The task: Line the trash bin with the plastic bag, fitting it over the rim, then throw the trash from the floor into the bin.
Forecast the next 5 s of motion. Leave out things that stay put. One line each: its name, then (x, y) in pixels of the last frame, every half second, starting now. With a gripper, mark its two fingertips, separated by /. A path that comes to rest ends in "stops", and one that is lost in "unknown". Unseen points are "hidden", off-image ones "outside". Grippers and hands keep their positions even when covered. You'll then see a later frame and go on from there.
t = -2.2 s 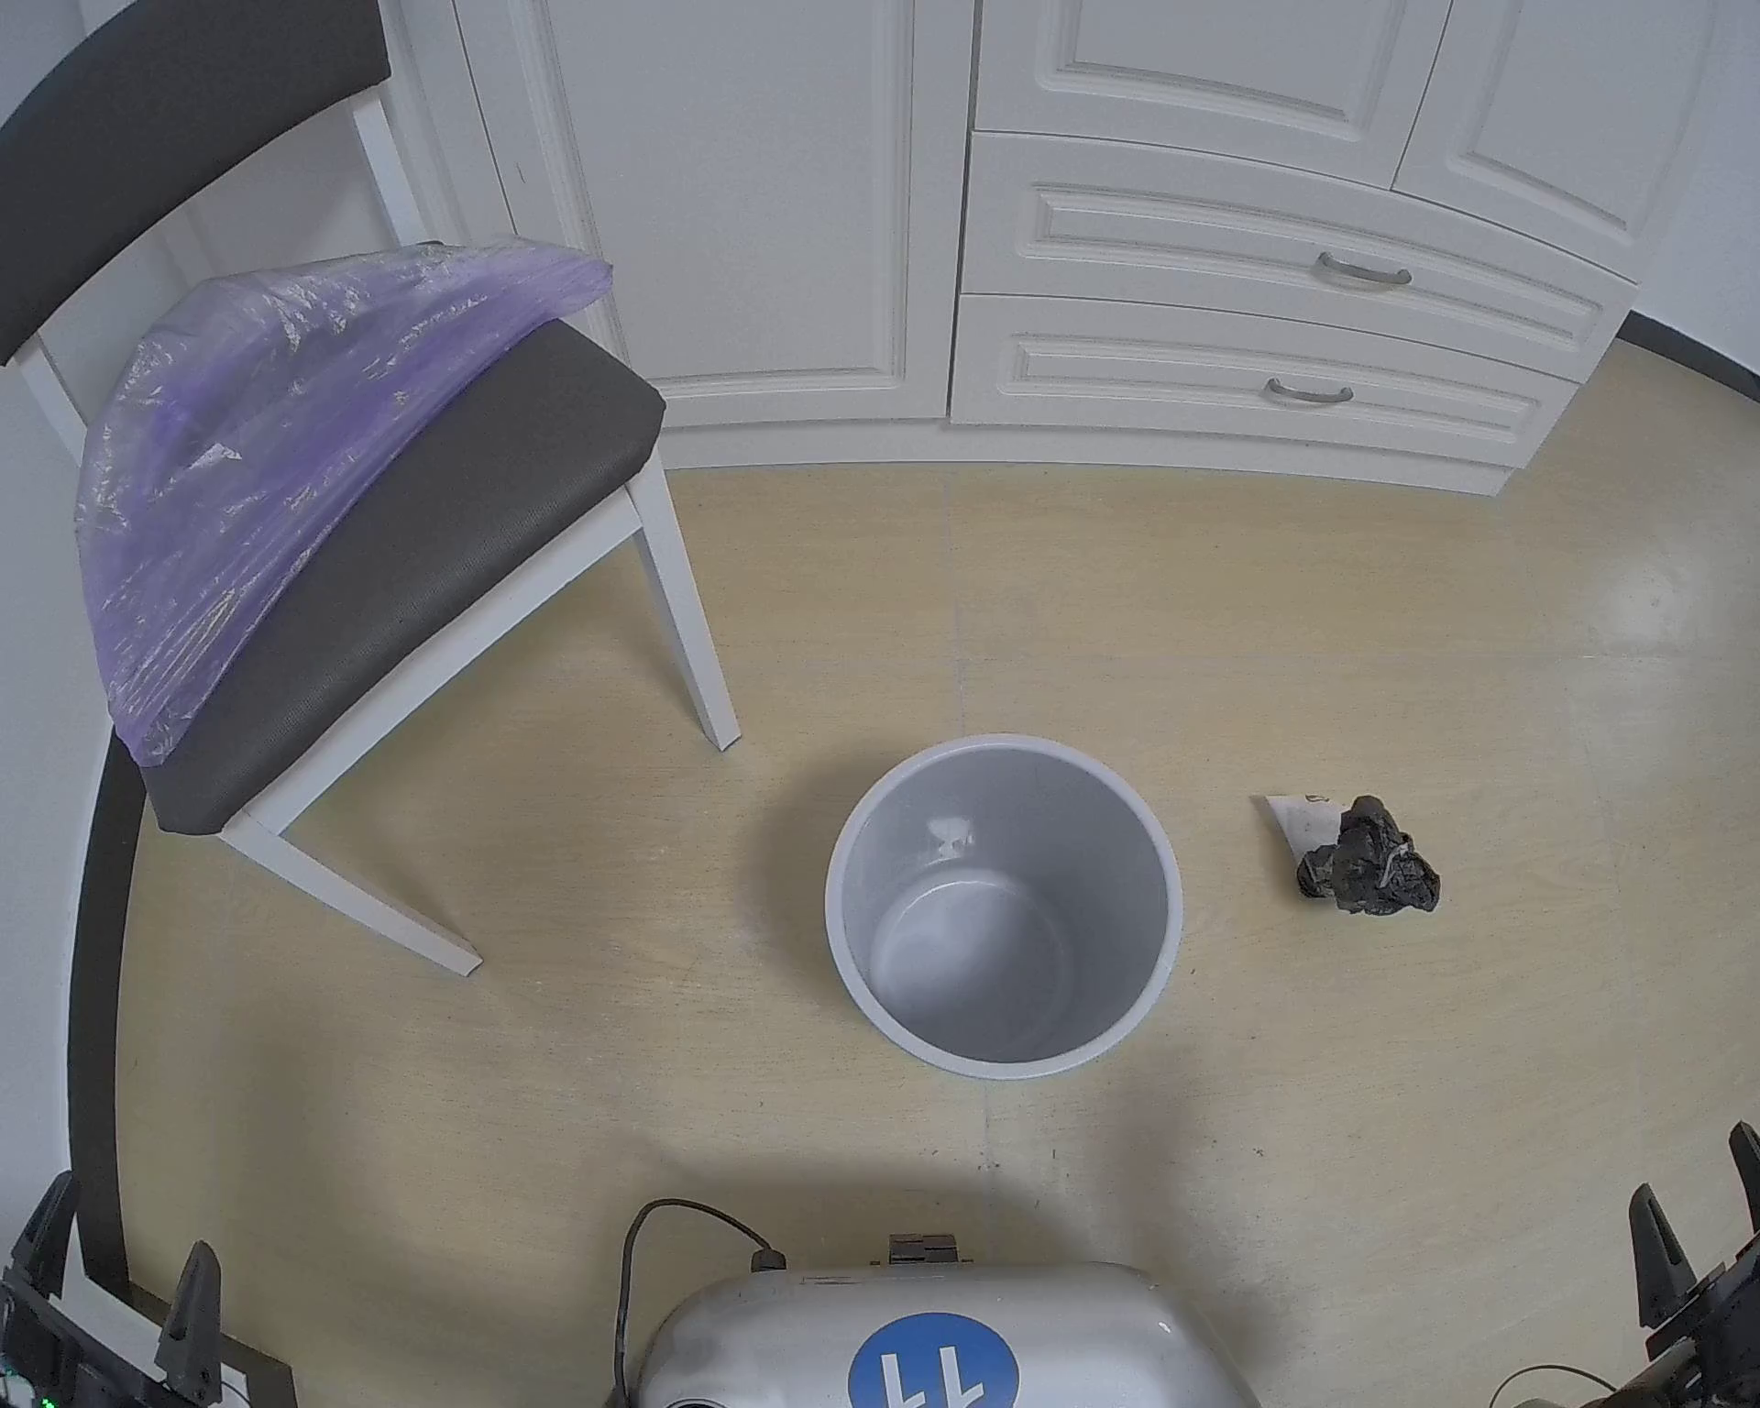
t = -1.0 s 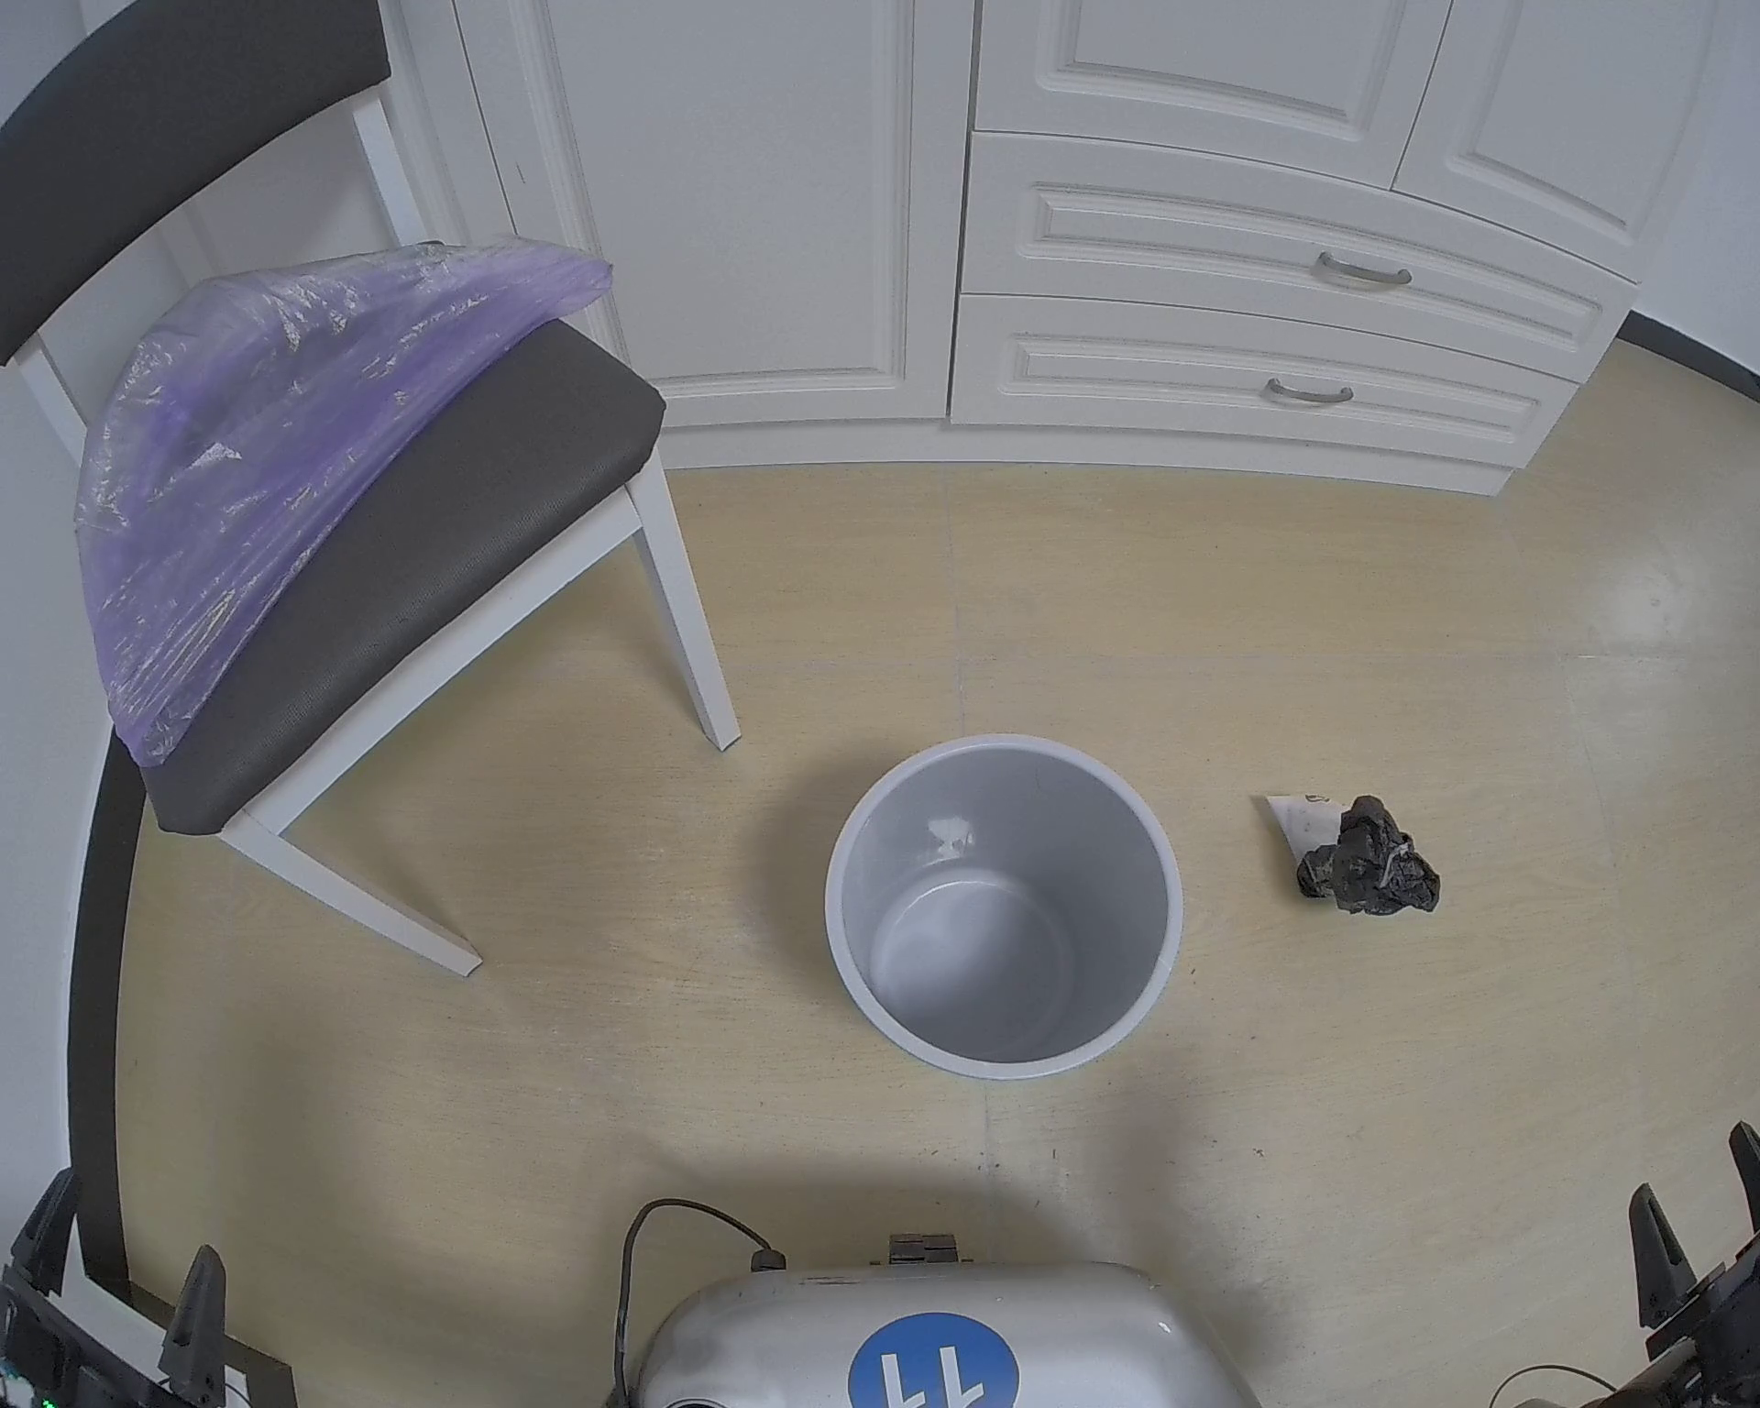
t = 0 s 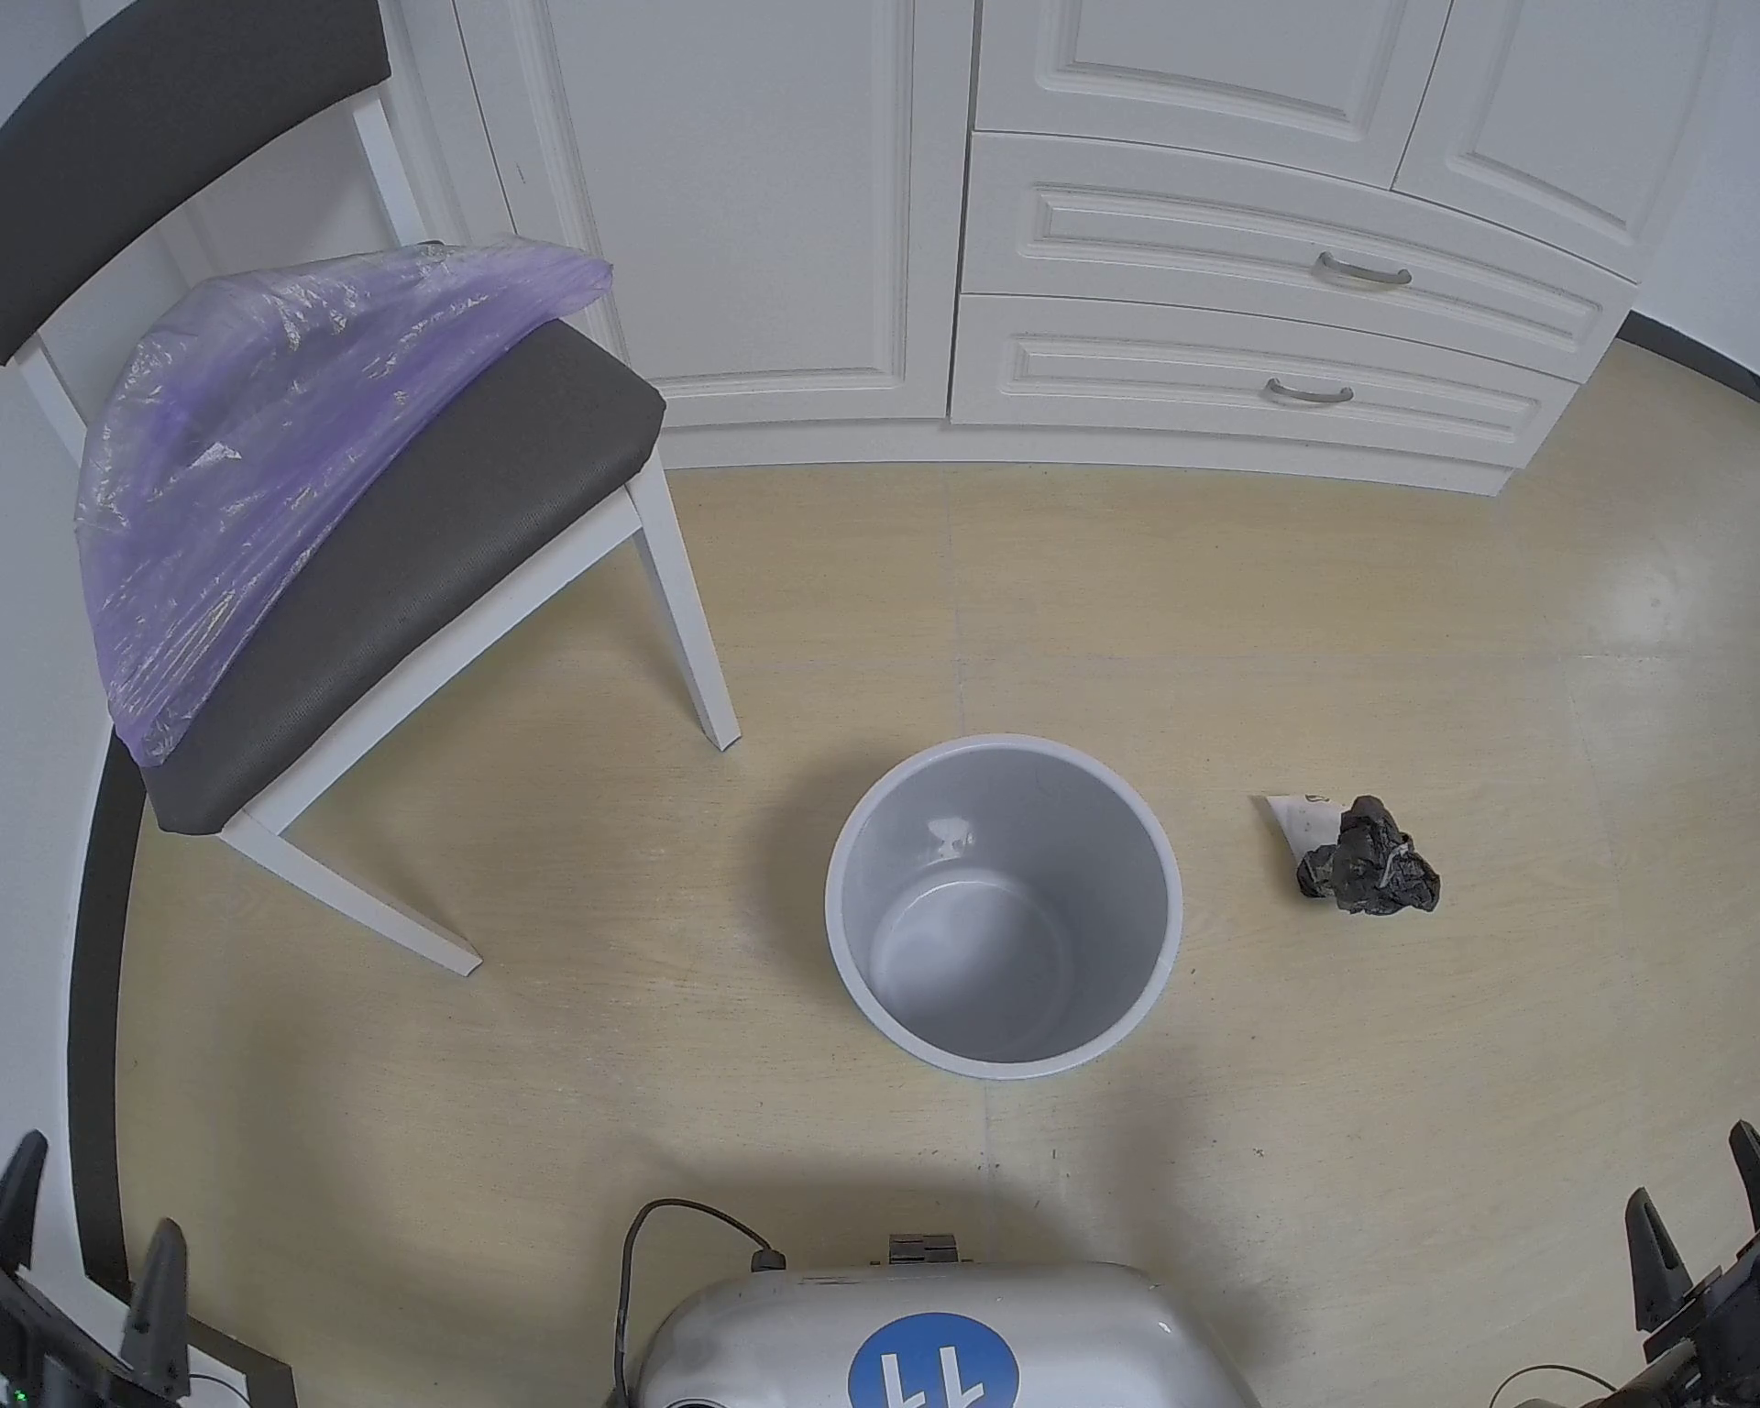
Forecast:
robot's left gripper: (50, 1148)/(179, 1230) outside/(12, 1015) (1, 699)/(139, 739) (79, 640)/(203, 712) (72, 623)/(194, 696) (37, 666)/(156, 748) (42, 653)/(156, 732) (60, 594)/(171, 679) (12, 588)/(119, 668) (22, 571)/(128, 655) (60, 564)/(162, 648)
robot's right gripper: (1639, 1196)/(1735, 1133) (1729, 1108)/outside (1712, 843)/outside (1647, 752)/(1732, 762) (1632, 755)/(1719, 767) (1620, 762)/(1709, 772) (1609, 772)/(1699, 780) stops

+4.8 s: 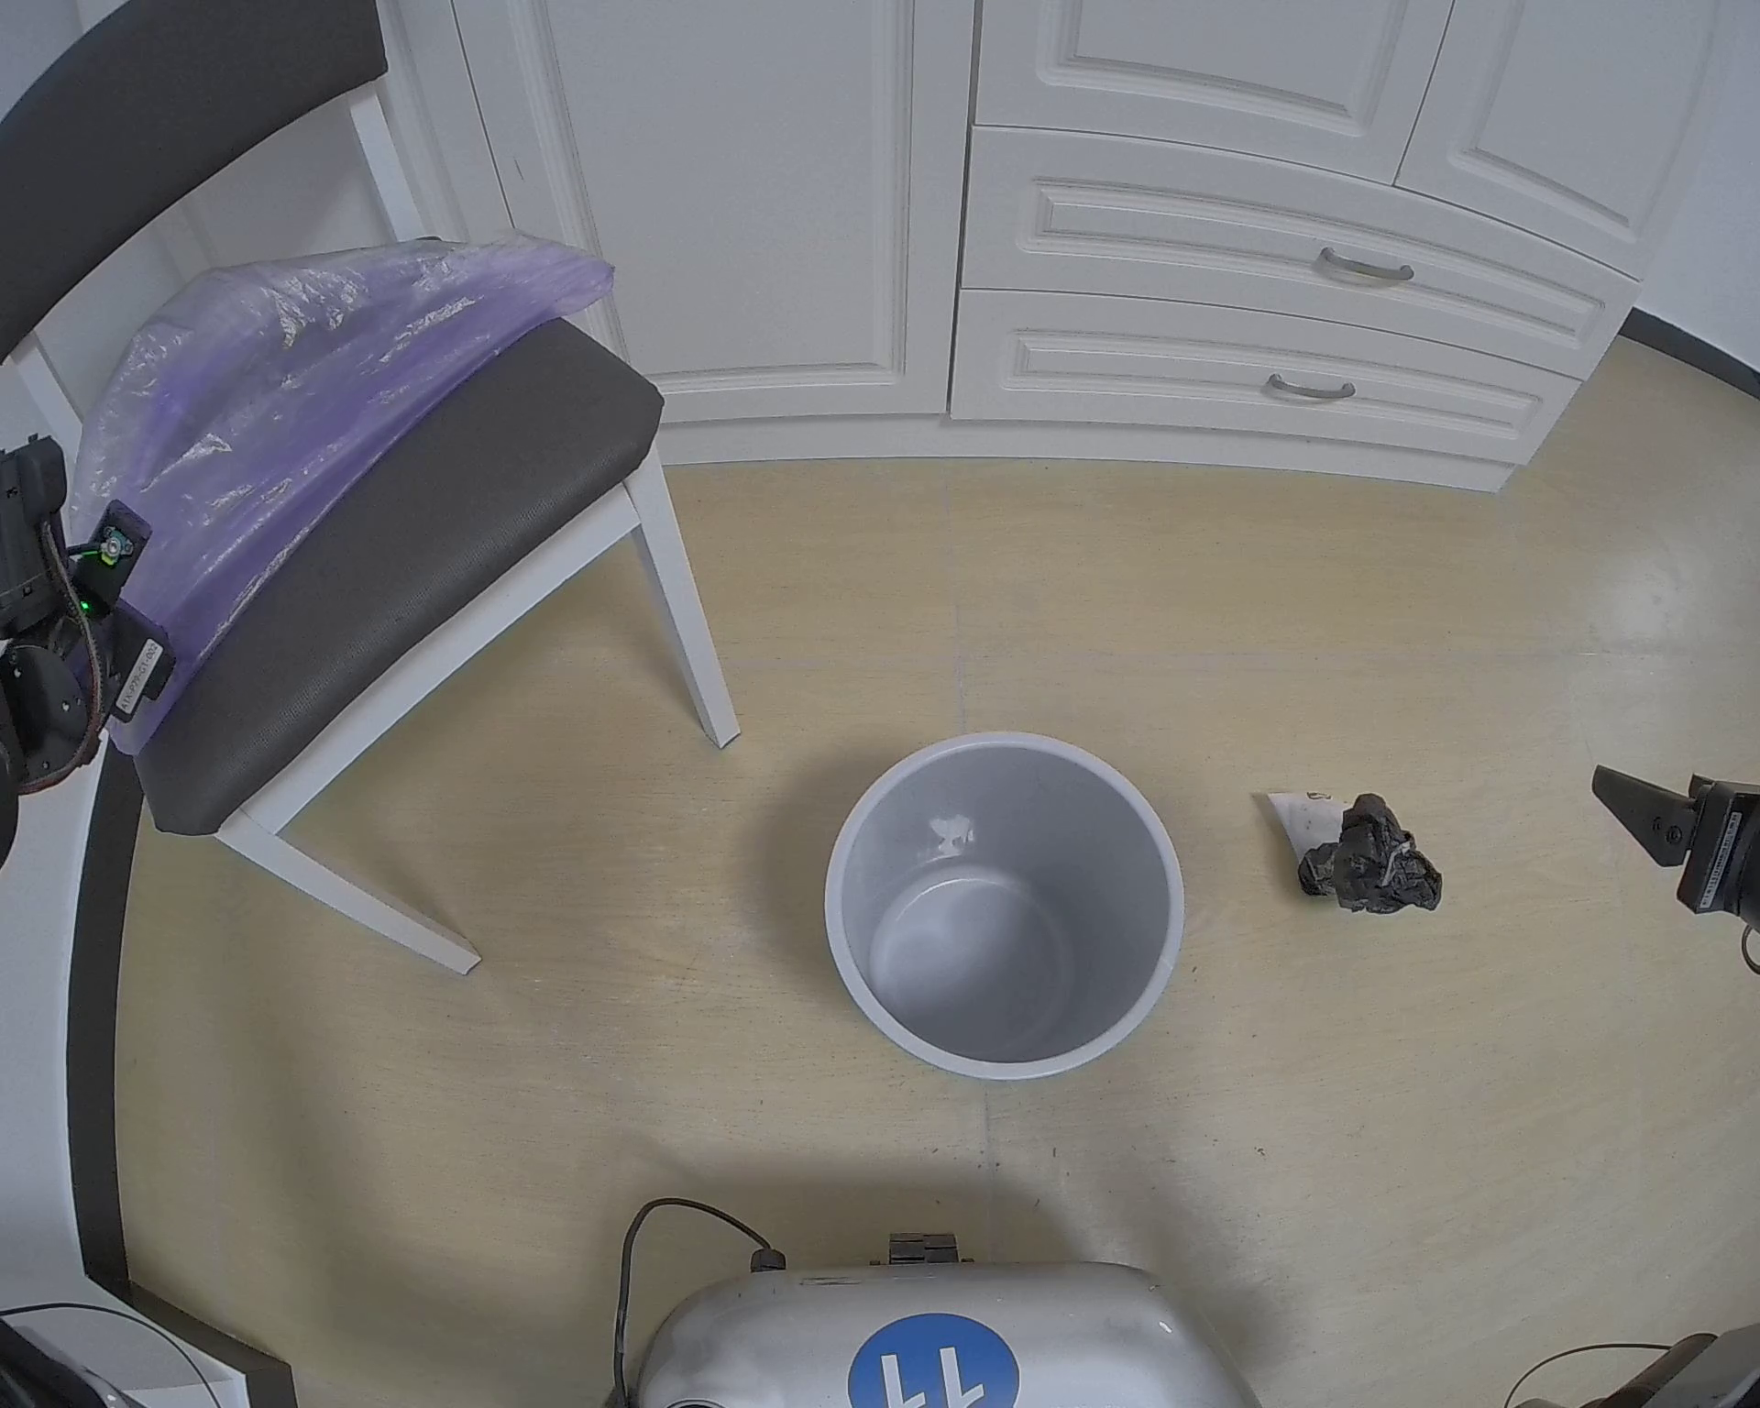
purple plastic bag: (283, 432) (281, 432) (279, 432) (281, 430) (296, 423) (310, 417) (389, 427) (493, 420) (631, 449) (827, 549) (942, 668)
robot's left gripper: (48, 556)/(152, 638) (45, 569)/(143, 652) outside/(71, 610) (18, 572)/(111, 655) (44, 578)/(107, 631) (123, 601)/(130, 604) (315, 526)/(324, 527) (469, 436)/(480, 436) (648, 439)/(661, 439) (754, 459)/(770, 462) (797, 607)/(810, 614)
robot's right gripper: (1602, 778)/(1693, 786) (1599, 780)/(1690, 788) (1594, 784)/(1686, 791) (1591, 787)/(1683, 794) (1591, 787)/(1682, 794) (1586, 797)/(1678, 796) (1559, 796)/(1655, 782) (1547, 788)/(1648, 776) (1480, 816)/(1591, 796) (1377, 777)/(1495, 781) (1373, 722)/(1483, 752)

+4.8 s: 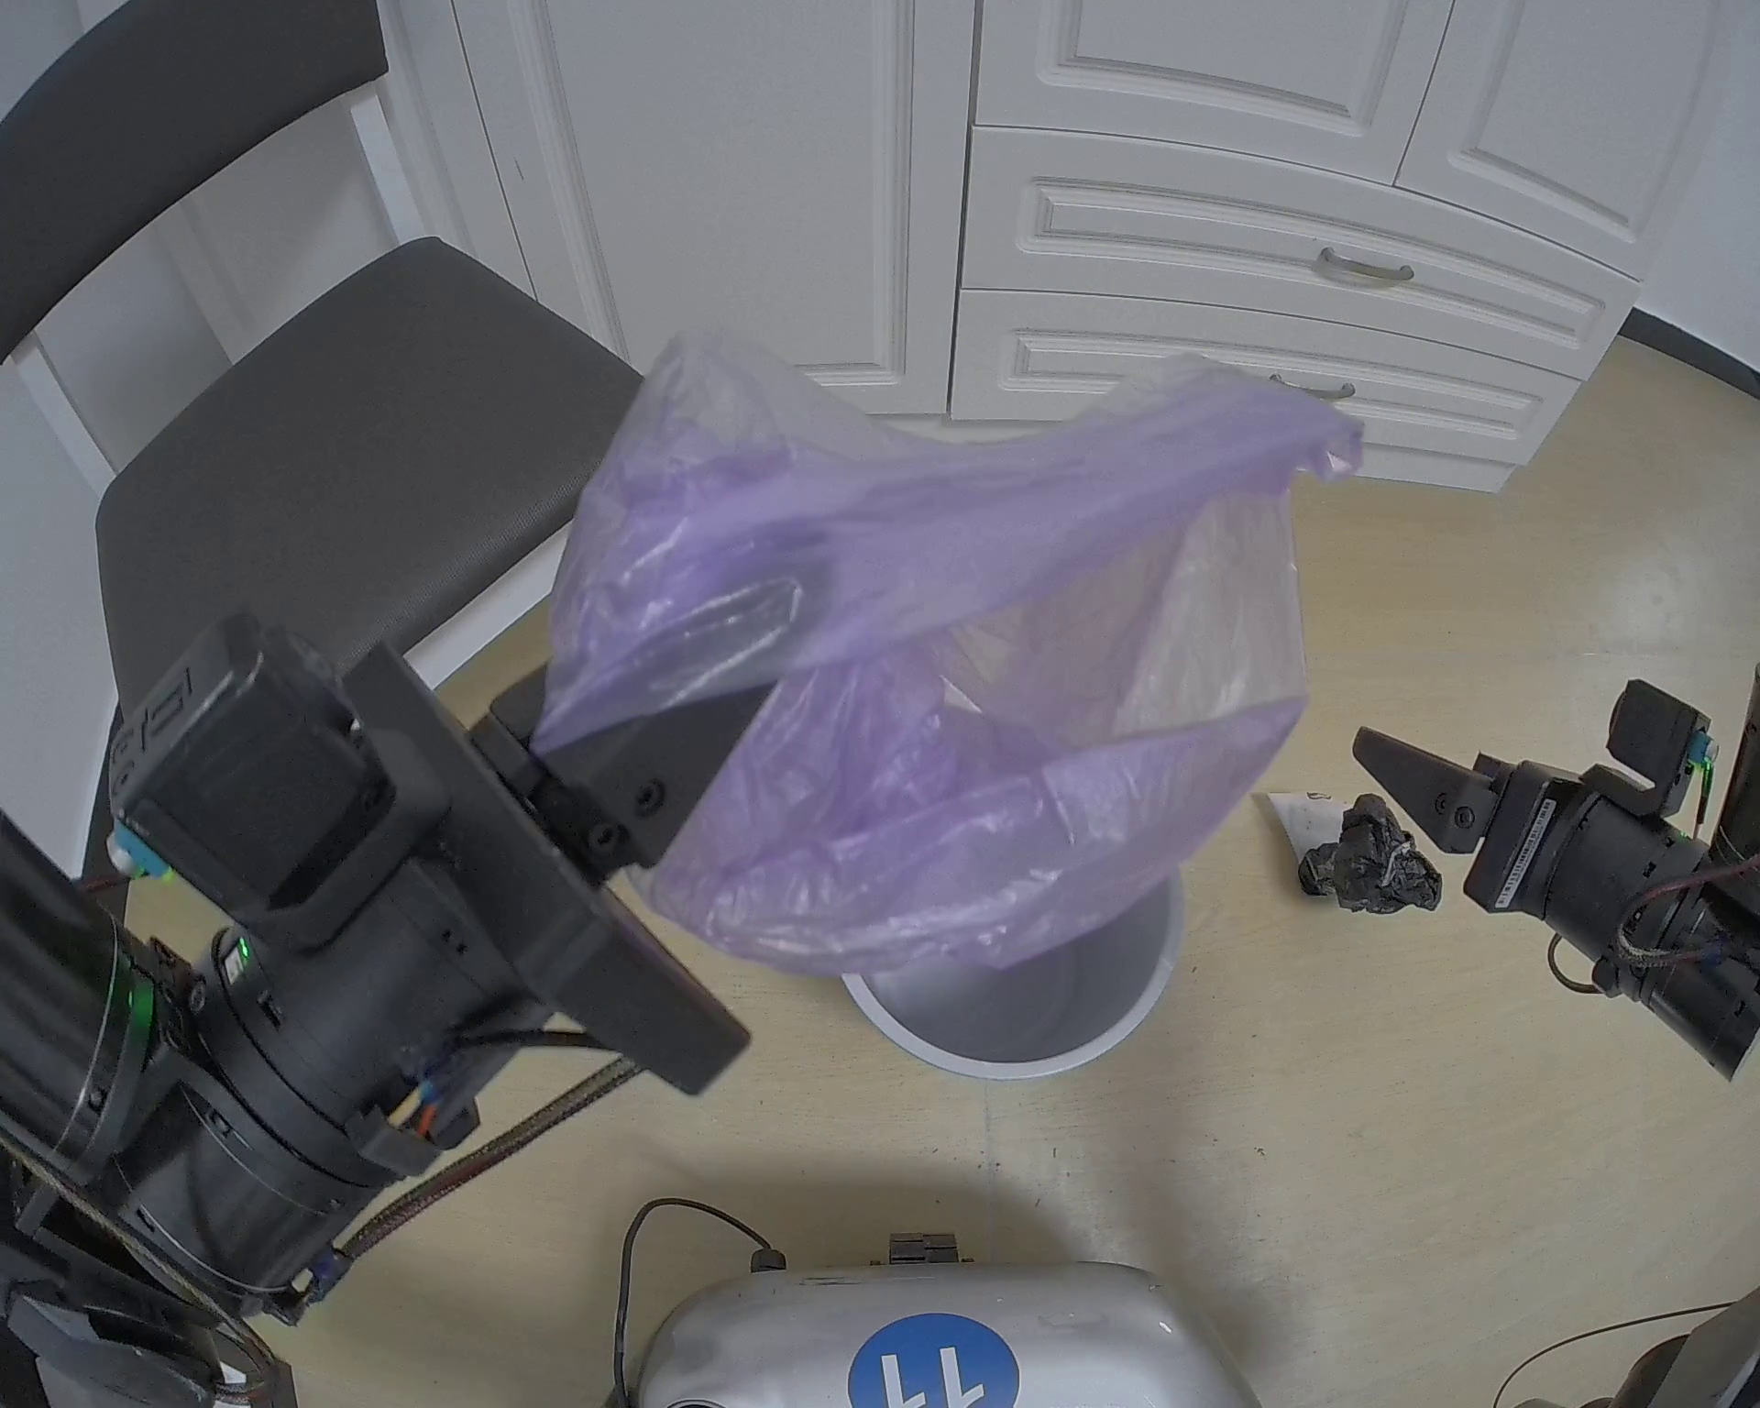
purple plastic bag: (935, 652) (951, 693) (953, 759) (967, 828) (988, 862) (972, 800) (965, 756) (1023, 742) (979, 793) (939, 832) (918, 826)
robot's left gripper: (813, 566)/(830, 574) (813, 638)/(824, 644) (871, 652)/(882, 658) (983, 759)/(996, 768) (1019, 795)/(1034, 807) (945, 660)/(959, 669) (914, 646)/(928, 655) (954, 697)/(969, 708) (999, 745)/(1014, 756) (899, 664)/(912, 673) (831, 546)/(841, 550)
robot's right gripper: (1366, 740)/(1479, 764) (1362, 726)/(1465, 771) (1282, 810)/(1389, 845) (1252, 784)/(1357, 833) (1268, 764)/(1381, 820) (1272, 907)/(1393, 912) (1333, 740)/(1435, 799) (1345, 649)/(1426, 740) (1345, 665)/(1426, 753) (1326, 729)/(1406, 806) (1302, 923)/(1390, 935)

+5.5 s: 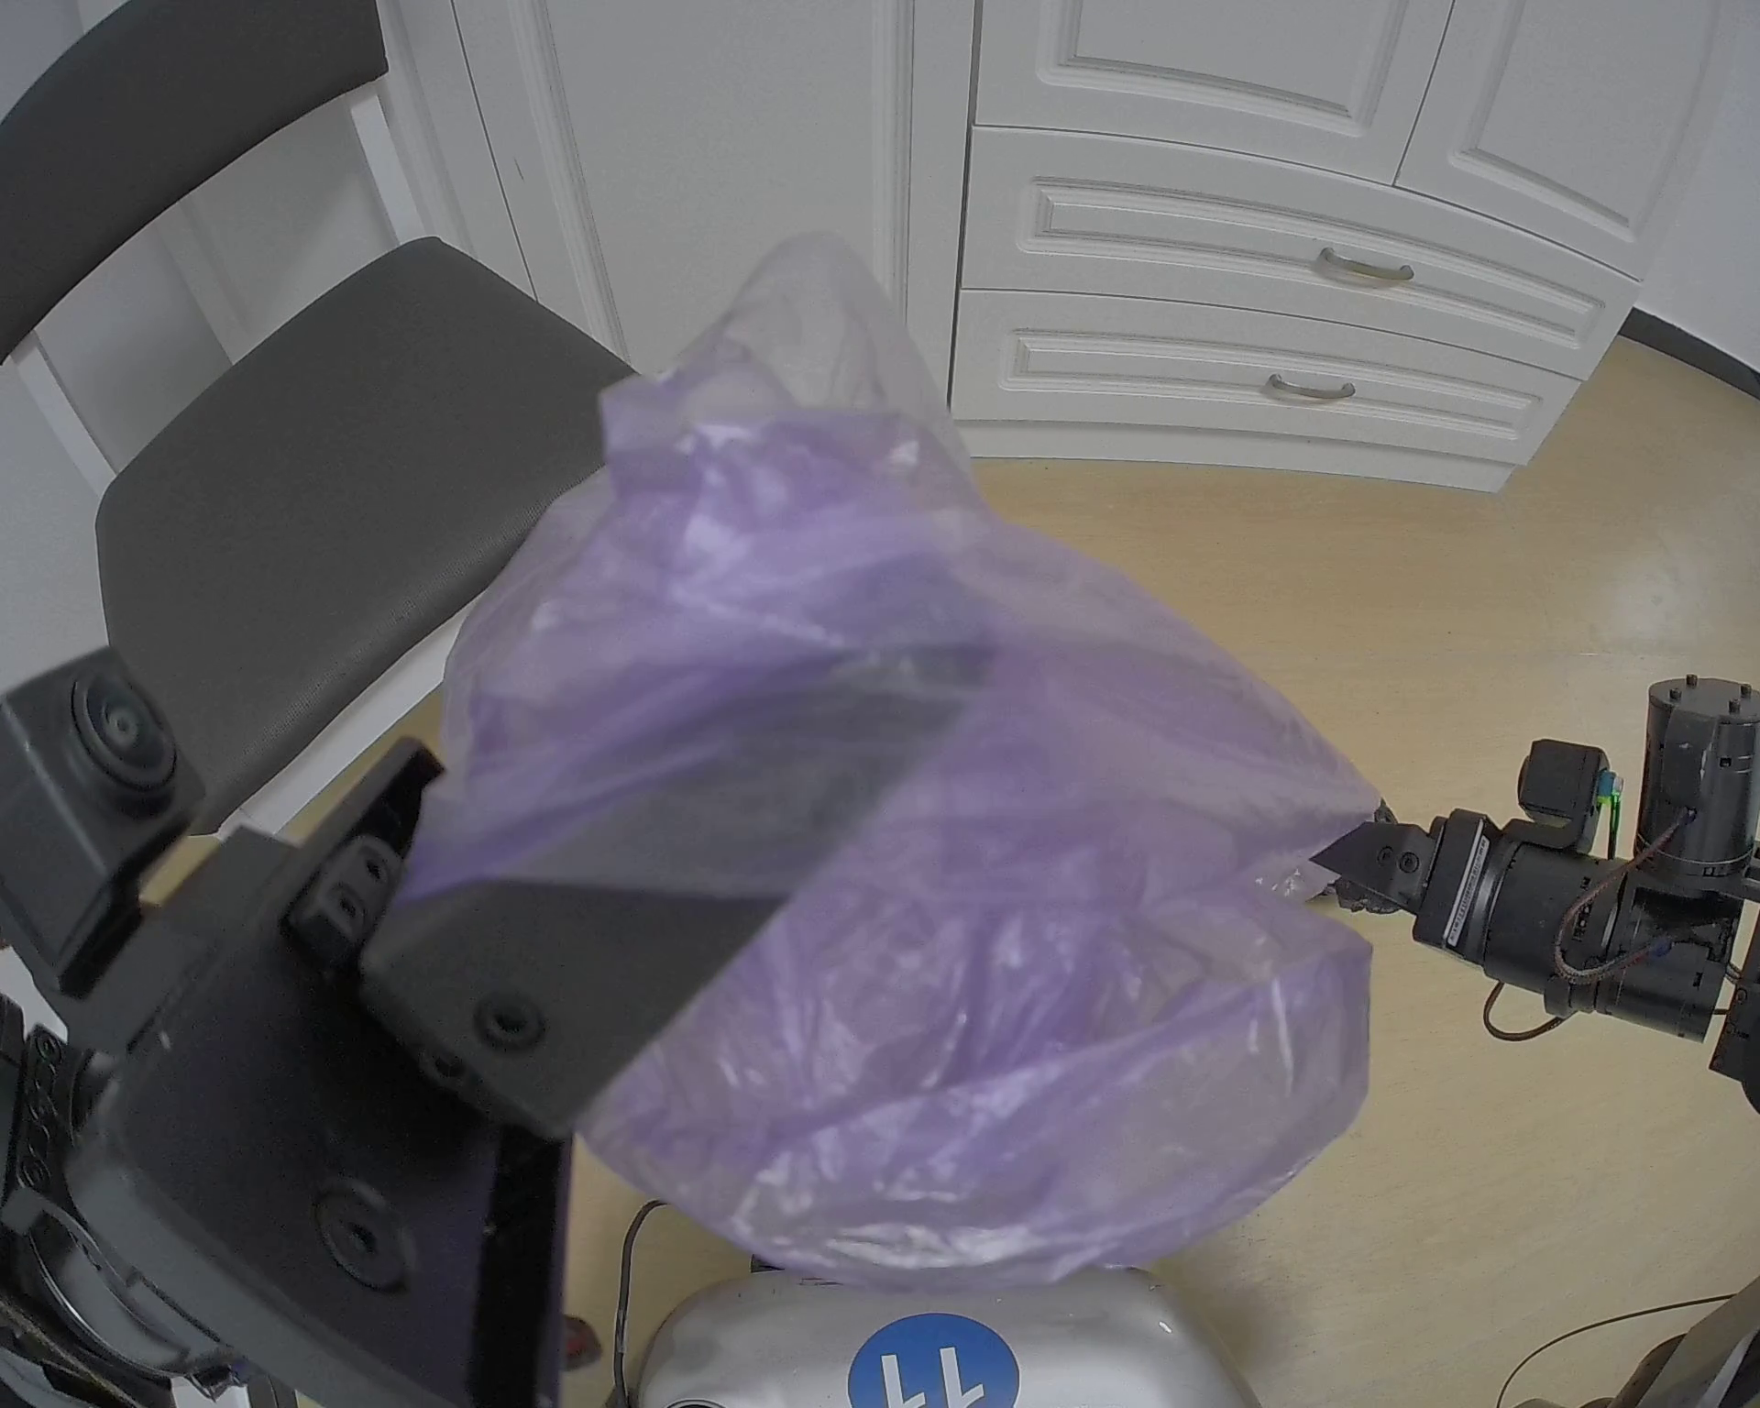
purple plastic bag: (897, 819) (913, 855) (897, 833) (993, 853) (1028, 874) (1063, 895) (1050, 926) (1041, 945) (1037, 939) (1034, 927) (1126, 864)
robot's left gripper: (959, 641)/(974, 650) (1054, 728)/(1073, 744) (1008, 696)/(1025, 709) (982, 773)/(996, 783) (896, 808)/(907, 815) (759, 875)/(769, 880) (688, 849)/(698, 853) (674, 863)/(683, 868) (643, 842)/(652, 847) (664, 843)/(674, 847) (939, 825)/(950, 832)
robot's right gripper: (1284, 837)/(1369, 882) (1220, 833)/(1310, 882) (1242, 826)/(1326, 873) (1311, 829)/(1315, 831) (1384, 807)/(1390, 810) (1403, 814)/(1410, 815) (1396, 970)/(1403, 966) (1421, 1004)/(1428, 1000) (1450, 994)/(1457, 990) (1450, 969)/(1457, 965) (1377, 820)/(1384, 816)

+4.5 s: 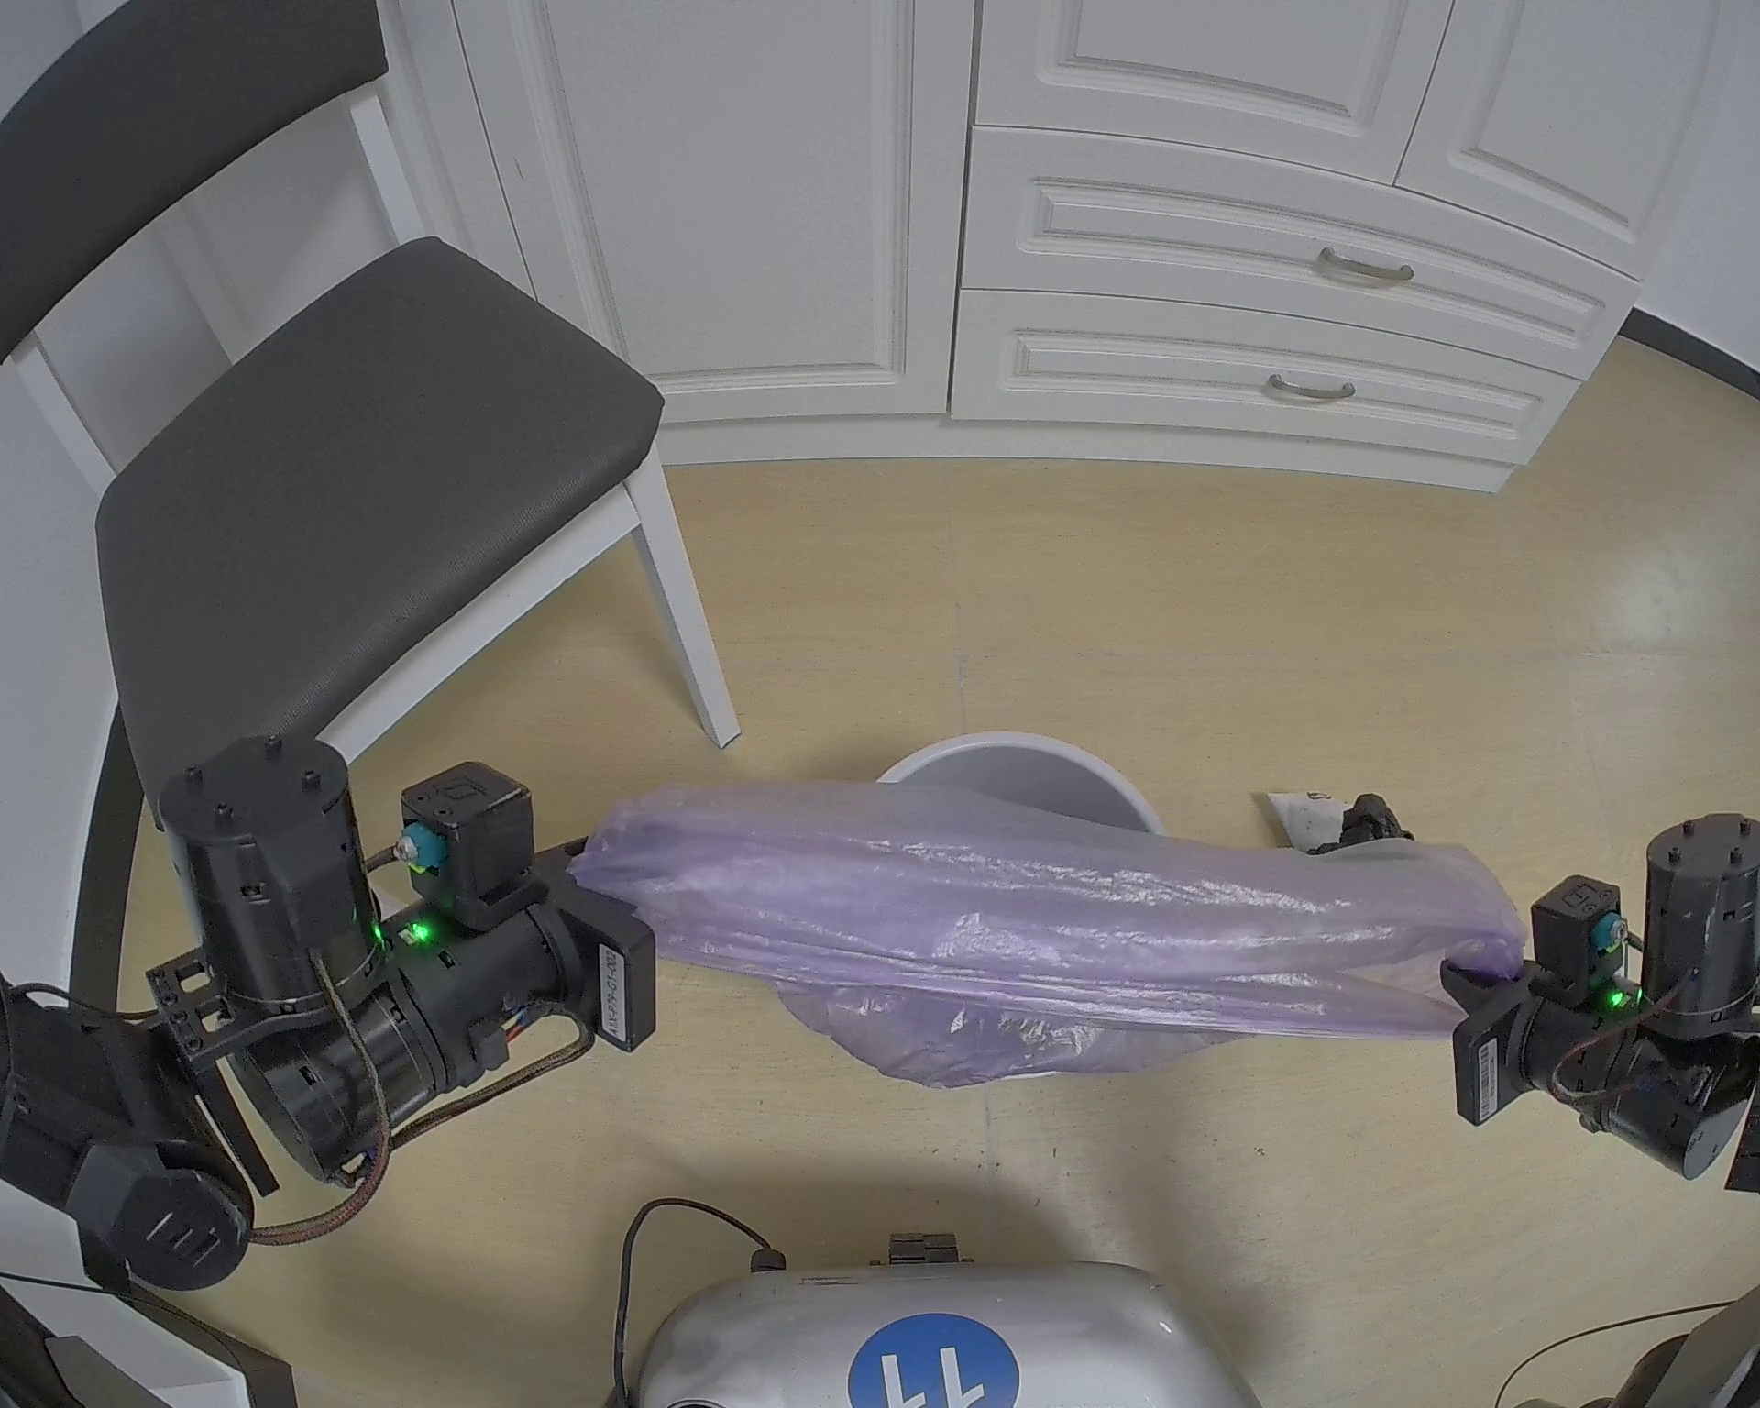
purple plastic bag: (1034, 927) (1126, 864) (1149, 857) (1117, 871) (1053, 879) (1006, 898) (1000, 902) (1015, 896) (1062, 881) (1092, 873) (1091, 892)
robot's left gripper: (664, 843)/(674, 847) (939, 825)/(950, 832) (1041, 936)/(1052, 943) (1020, 920)/(1030, 925) (945, 926)/(954, 930) (866, 940)/(874, 944) (871, 929)/(879, 933) (911, 904)/(919, 907) (913, 805)/(920, 806) (914, 751)/(921, 750) (923, 799)/(930, 799)
robot's right gripper: (1450, 969)/(1457, 965) (1377, 820)/(1384, 816) (1226, 832)/(1234, 829) (1173, 867)/(1180, 865) (1100, 876)/(1106, 875) (1045, 929)/(1052, 929) (1031, 928)/(1037, 929) (1059, 899)/(1064, 900) (1203, 838)/(1209, 838) (1307, 886)/(1313, 884) (1323, 933)/(1329, 930)

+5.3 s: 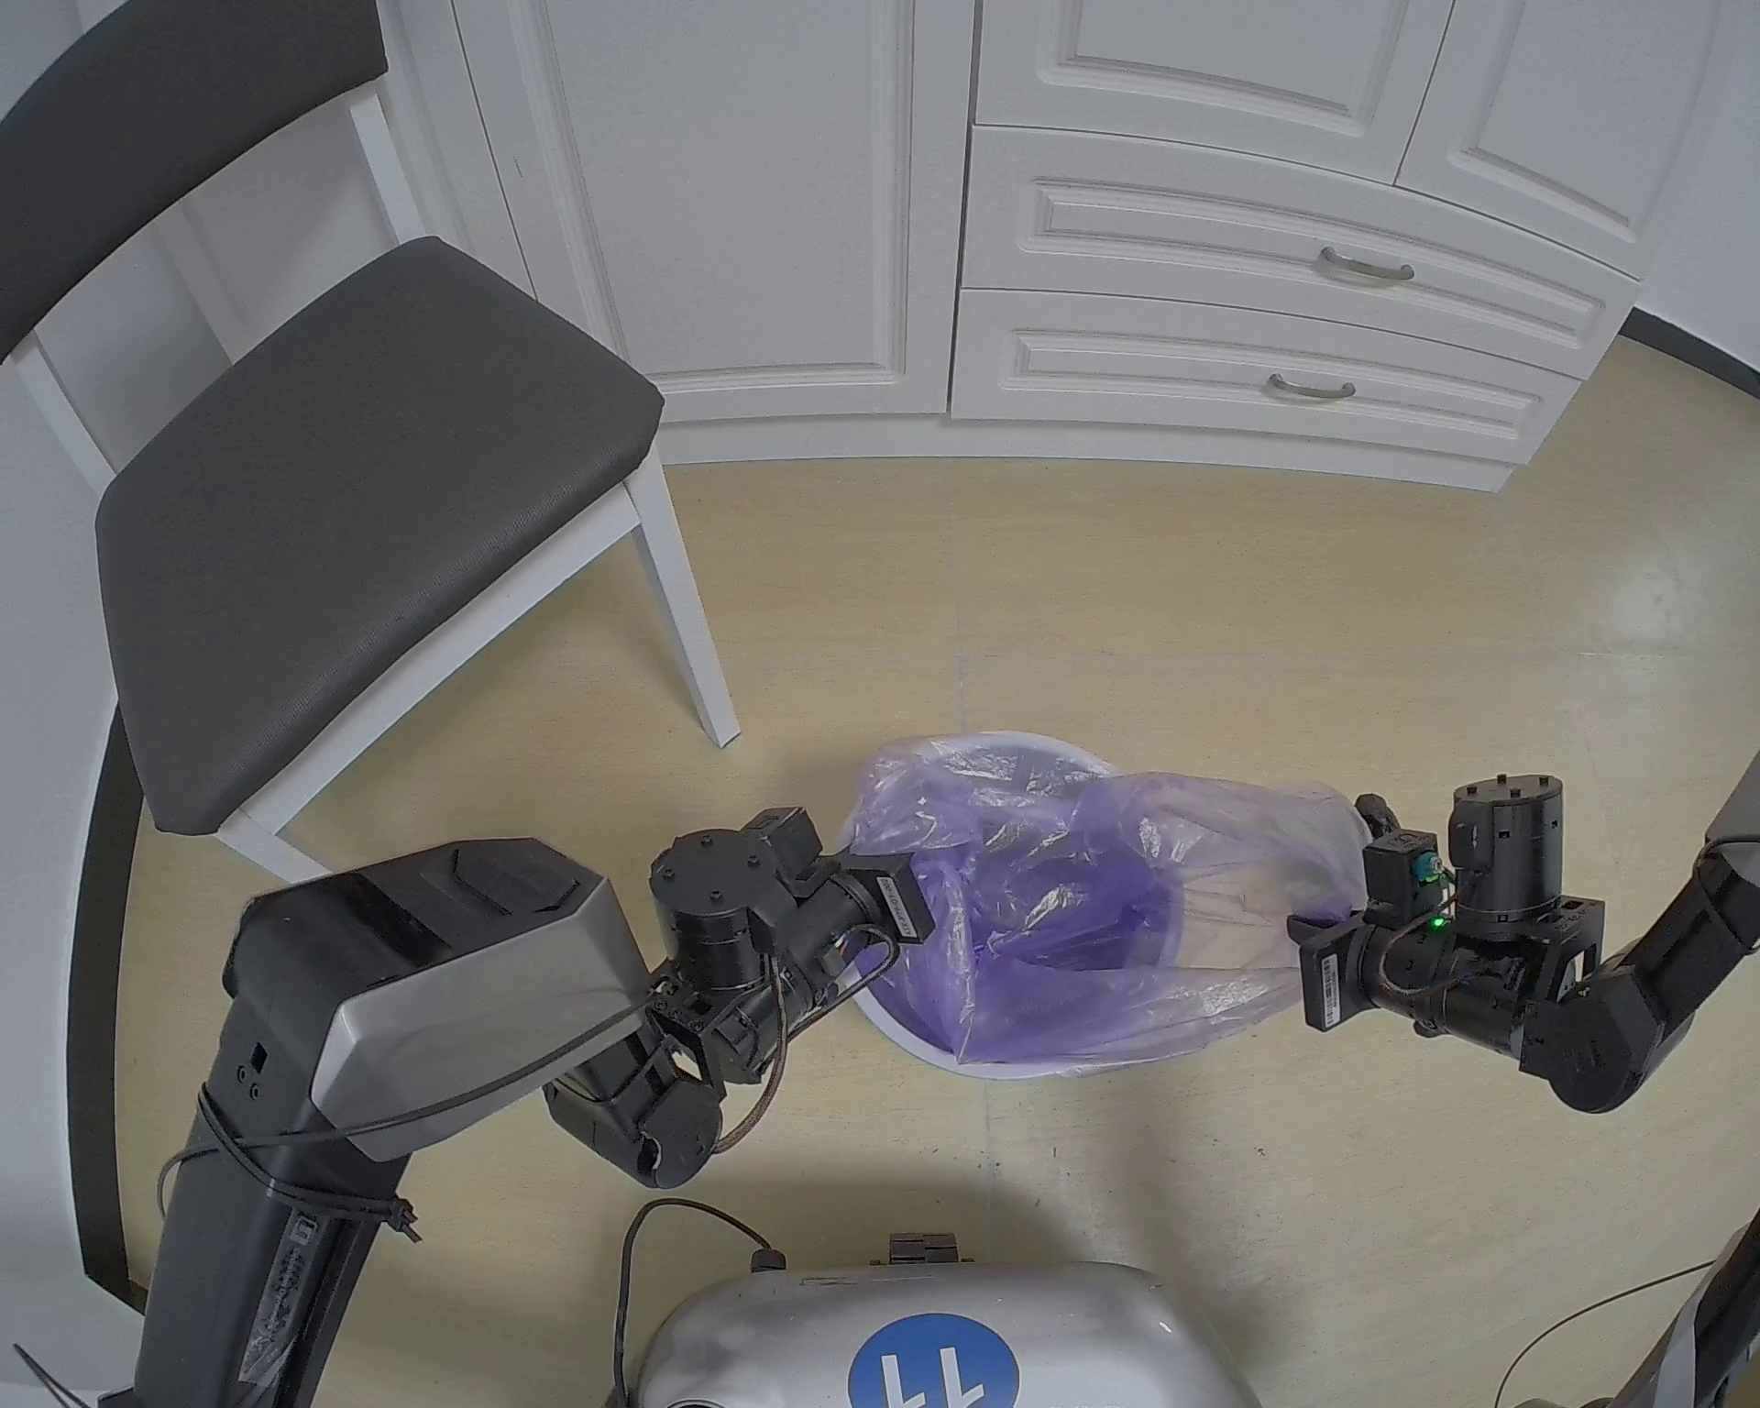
purple plastic bag: (1086, 907) (1073, 921) (1037, 949) (1027, 965) (1028, 982) (1023, 981) (1038, 989) (1057, 987) (1057, 985) (1049, 987) (1030, 994)
robot's left gripper: (911, 826)/(918, 826) (867, 836)/(874, 838) (765, 884)/(773, 887) (748, 942)/(755, 946) (775, 965)/(782, 968) (748, 925)/(755, 928) (773, 934)/(780, 937) (778, 935)/(785, 938) (768, 934)/(775, 938) (777, 936)/(784, 939) (741, 949)/(748, 953)
robot's right gripper: (1293, 926)/(1299, 923) (1285, 943)/(1291, 940) (1287, 974)/(1292, 970) (1292, 1003)/(1298, 999) (1268, 1029)/(1274, 1025) (1261, 1035)/(1266, 1031) (1222, 1074)/(1320, 993) (1253, 1057)/(1344, 966) (1315, 1005)/(1396, 916) (1332, 970)/(1420, 880) (1304, 953)/(1418, 864)

